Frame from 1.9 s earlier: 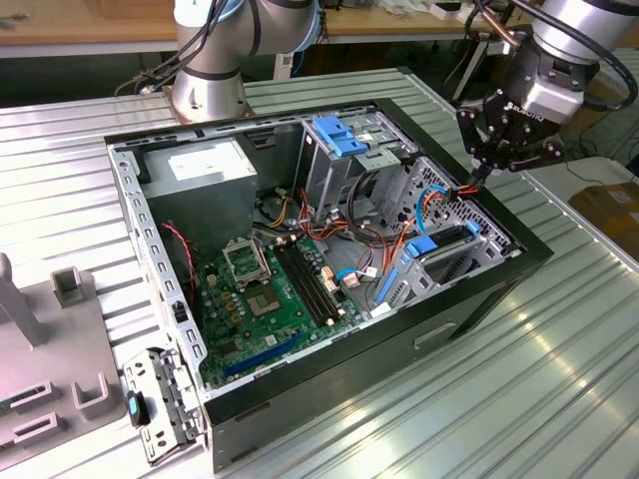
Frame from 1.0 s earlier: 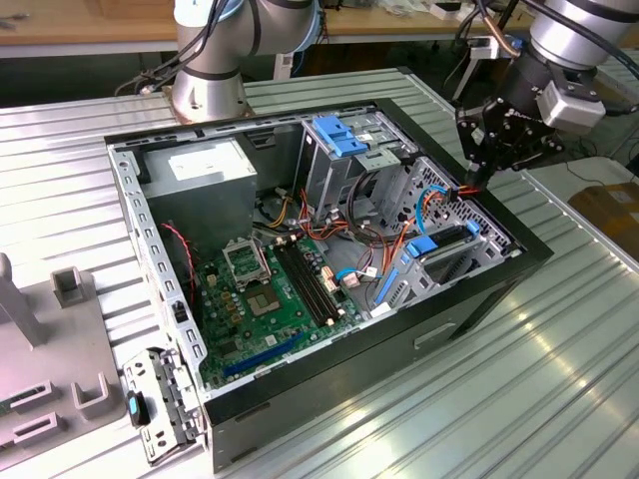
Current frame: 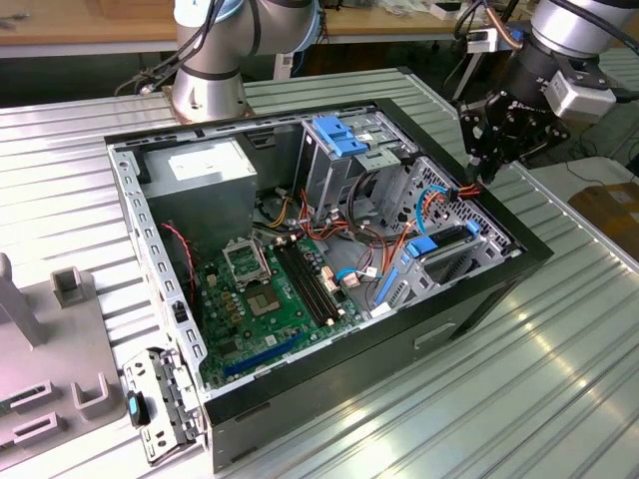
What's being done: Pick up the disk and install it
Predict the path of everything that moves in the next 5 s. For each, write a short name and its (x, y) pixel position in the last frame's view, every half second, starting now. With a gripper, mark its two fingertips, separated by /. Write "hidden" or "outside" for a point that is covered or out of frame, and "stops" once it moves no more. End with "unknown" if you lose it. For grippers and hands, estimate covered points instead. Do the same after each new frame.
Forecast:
gripper: (473, 173)/(485, 175) (472, 177)/(484, 178) (471, 179)/(483, 179) (473, 181)/(484, 180) (474, 185)/(485, 184) (475, 185)/(486, 184) (474, 186)/(486, 185) (478, 186)/(483, 186) (482, 181)/(487, 181) stops

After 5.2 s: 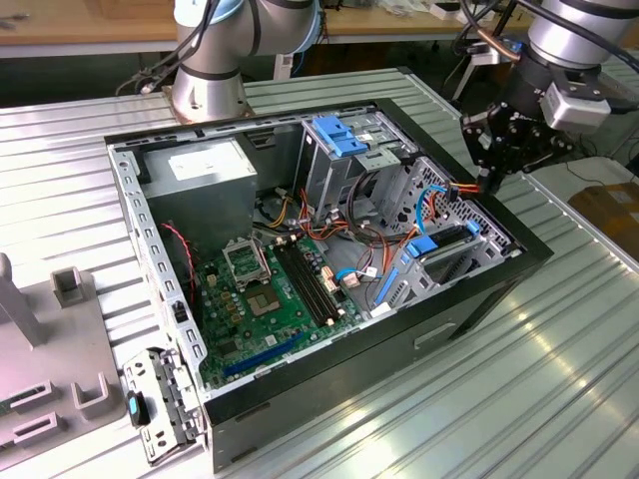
black power connector with red and orange wires: (483, 190) (482, 192) (481, 193) (480, 195) (478, 197) (477, 199) (475, 200) (473, 202) (472, 202) (470, 204) (468, 206)
gripper: (484, 184)/(489, 185) (485, 185)/(490, 187) (485, 187)/(490, 189) (479, 190)/(484, 192) (479, 191)/(484, 193) (479, 192)/(484, 195) (478, 195)/(483, 197) (477, 196)/(481, 199) (476, 197)/(480, 201) (474, 199)/(478, 202) (465, 200)/(469, 204)

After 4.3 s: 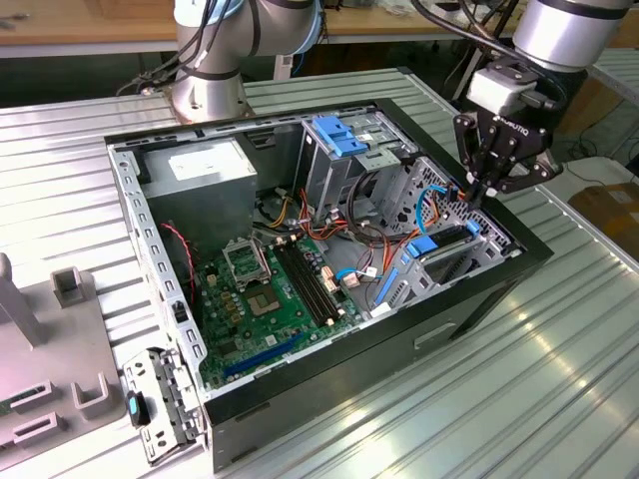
black power connector with red and orange wires: (471, 203) (469, 205) (467, 207) (465, 210) (463, 212) (463, 212) (463, 212) (461, 215) (458, 218) (456, 220) (454, 223)
gripper: (475, 198)/(479, 201) (469, 201)/(473, 204) (467, 204)/(471, 208) (466, 205)/(470, 208) (468, 205)/(472, 209) (468, 205)/(472, 209) (468, 205)/(472, 209) (466, 208)/(470, 212) (460, 215)/(463, 219) stops

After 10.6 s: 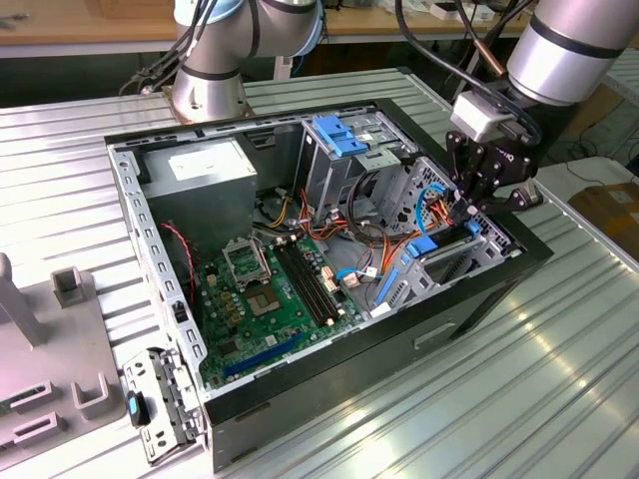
gripper: (462, 215)/(462, 216) (468, 206)/(468, 207) (470, 202)/(470, 203) (470, 202)/(470, 203) (470, 202)/(470, 203) (469, 199)/(469, 199) (467, 188)/(467, 188) (459, 182)/(460, 182) (460, 180)/(460, 180) (456, 183)/(456, 184) (461, 187)/(462, 188)

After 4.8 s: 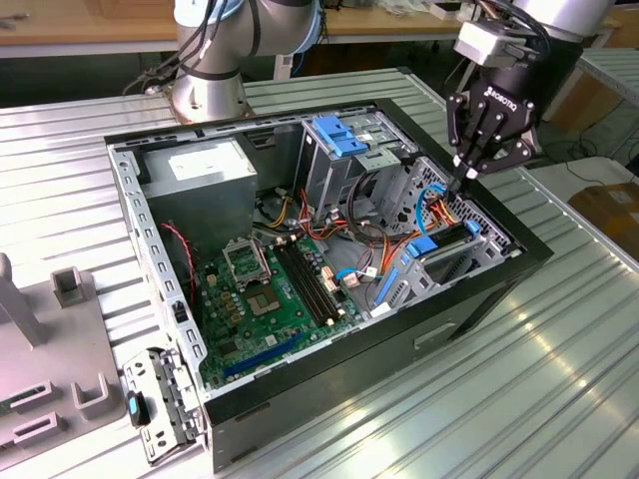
black SATA connector with blue cable: (449, 195) (450, 195) (450, 195) (450, 195) (449, 196) (449, 201) (449, 207) (449, 214) (448, 220) stops
gripper: (461, 187)/(461, 188) (452, 179)/(463, 189) (451, 179)/(462, 188) (450, 184)/(461, 193) (456, 189)/(459, 192) (459, 196)/(463, 199) (457, 202)/(460, 205) (456, 209)/(460, 212) stops

